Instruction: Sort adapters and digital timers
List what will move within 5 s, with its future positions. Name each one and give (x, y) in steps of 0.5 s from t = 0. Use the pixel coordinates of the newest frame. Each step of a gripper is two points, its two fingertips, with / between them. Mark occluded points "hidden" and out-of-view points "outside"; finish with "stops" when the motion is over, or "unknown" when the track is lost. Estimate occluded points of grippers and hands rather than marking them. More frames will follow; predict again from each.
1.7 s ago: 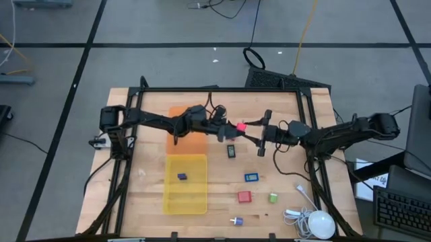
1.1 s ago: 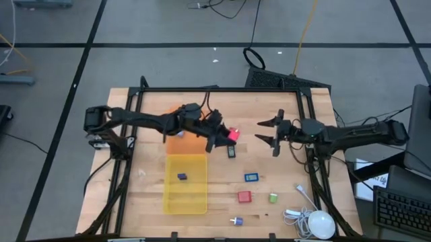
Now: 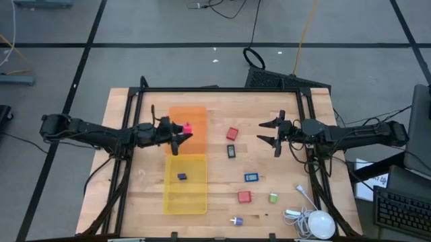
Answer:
pink adapter: (187, 129) (185, 131) (184, 131) (187, 139) (196, 145) stops
robot's left gripper: (190, 129)/(192, 135) (187, 131)/(190, 137) (185, 131)/(188, 136) (182, 134)/(185, 138) (183, 136)/(184, 136) (183, 136)/(184, 136) (183, 136)/(184, 136) (185, 140)/(185, 140) (187, 143)/(187, 143) stops
robot's right gripper: (257, 135)/(258, 125) (257, 135)/(258, 125) (257, 135)/(258, 125) (257, 135)/(258, 125) (257, 135)/(258, 125) (257, 135)/(258, 125) (257, 135)/(258, 125) (257, 135)/(258, 125) (257, 135)/(258, 125) (270, 170)/(264, 158) (258, 187)/(254, 176)

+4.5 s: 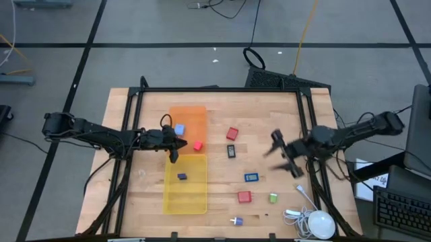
blue digital timer: (251, 177) (251, 177) (251, 177) (251, 178) (251, 178) (250, 163) (252, 133) (249, 134) (249, 134) (246, 136) (241, 138)
robot's left gripper: (186, 142)/(187, 144) (186, 142)/(187, 144) (186, 141)/(187, 145) (185, 139)/(188, 145) (185, 140)/(188, 145) (185, 140)/(188, 145) (185, 140)/(187, 144) (185, 138)/(188, 144) (184, 135)/(187, 140) (189, 135)/(192, 141) (190, 132)/(193, 140)
robot's right gripper: (270, 170)/(264, 158) (258, 187)/(254, 176) (254, 182)/(253, 170) (255, 183)/(254, 173) (255, 179)/(254, 173) (252, 170)/(251, 163) (255, 132)/(256, 124) (251, 138)/(251, 131) (251, 138)/(251, 130) (248, 141)/(248, 134) (244, 141)/(244, 134)

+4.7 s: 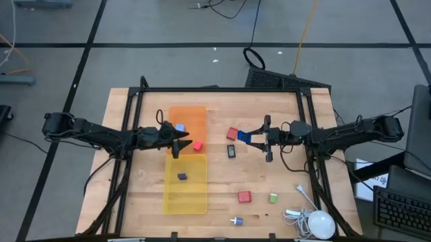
blue digital timer: (244, 137) (239, 138) (232, 140) (228, 141) (228, 142) (228, 143) (228, 143) (228, 143) (228, 143) (228, 144) (220, 157)
robot's left gripper: (189, 134)/(192, 141) (191, 131)/(193, 139) (195, 133)/(198, 139) (214, 140)/(216, 145) (224, 141)/(227, 147) (224, 140)/(227, 146) (224, 139)/(227, 145) (225, 140)/(226, 143) (225, 140)/(226, 143) (225, 141)/(226, 143) (218, 154)/(218, 157)
robot's right gripper: (246, 142)/(246, 134) (242, 143)/(242, 135) (234, 145)/(234, 138) (230, 146)/(230, 138) (230, 146)/(230, 138) (231, 146)/(231, 139) (231, 146)/(231, 139) (231, 146)/(231, 139) (231, 147)/(231, 138) (235, 146)/(236, 135) (250, 141)/(250, 131)

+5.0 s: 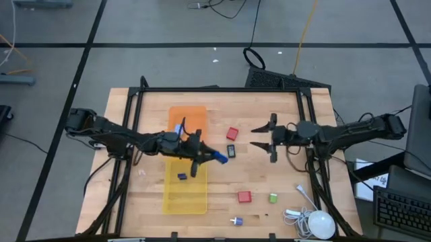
blue digital timer: (220, 157) (199, 166) (178, 175) stops
robot's left gripper: (218, 154)/(218, 157) (197, 165)/(196, 168) (178, 173)/(177, 175) (180, 168)/(178, 173) (180, 167)/(178, 172) (180, 167)/(178, 172) (181, 165)/(179, 170) (182, 156)/(181, 161) stops
robot's right gripper: (250, 141)/(250, 131) (258, 138)/(259, 128) (258, 138)/(258, 128) (258, 138)/(258, 128) (258, 138)/(258, 128) (258, 138)/(258, 128) (253, 142)/(254, 132) (241, 134)/(245, 123) (234, 135)/(239, 125) (230, 139)/(233, 129) (230, 141)/(232, 131)

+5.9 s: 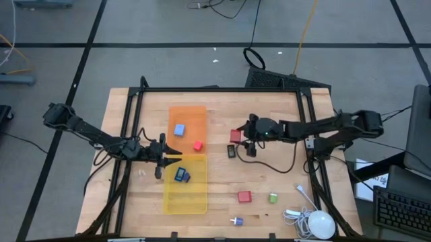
red adapter: (236, 136) (234, 137) (233, 137) (232, 138) (232, 137) (232, 136) (231, 134) (224, 131) (200, 127) (185, 122) (177, 115)
robot's left gripper: (182, 154)/(182, 160) (182, 141)/(183, 145) (191, 135)/(195, 139) (216, 136)/(219, 140) (230, 134)/(234, 138) (232, 136)/(234, 138) (232, 132)/(233, 135) (222, 130)/(224, 134) (201, 127)/(203, 131) (183, 121)/(186, 125) (176, 115)/(179, 117)
robot's right gripper: (235, 142)/(236, 131) (233, 145)/(234, 133) (232, 142)/(234, 130) (232, 143)/(233, 131) (232, 143)/(233, 131) (232, 143)/(233, 130) (232, 142)/(235, 128) (240, 137)/(244, 125) (246, 136)/(249, 124) stops

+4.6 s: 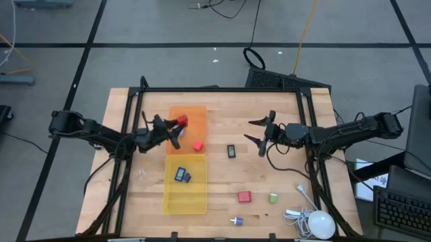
red adapter: (182, 121) (177, 115) (175, 112) (176, 112) (176, 112) (178, 114) (183, 122) stops
robot's left gripper: (182, 120)/(185, 124) (174, 114)/(178, 116) (174, 112)/(179, 114) (175, 112)/(180, 114) (175, 112)/(180, 114) (175, 113)/(181, 115) (174, 112)/(183, 115) (174, 112)/(183, 116) (177, 114)/(186, 118) (183, 119)/(191, 126) (184, 117)/(191, 123)

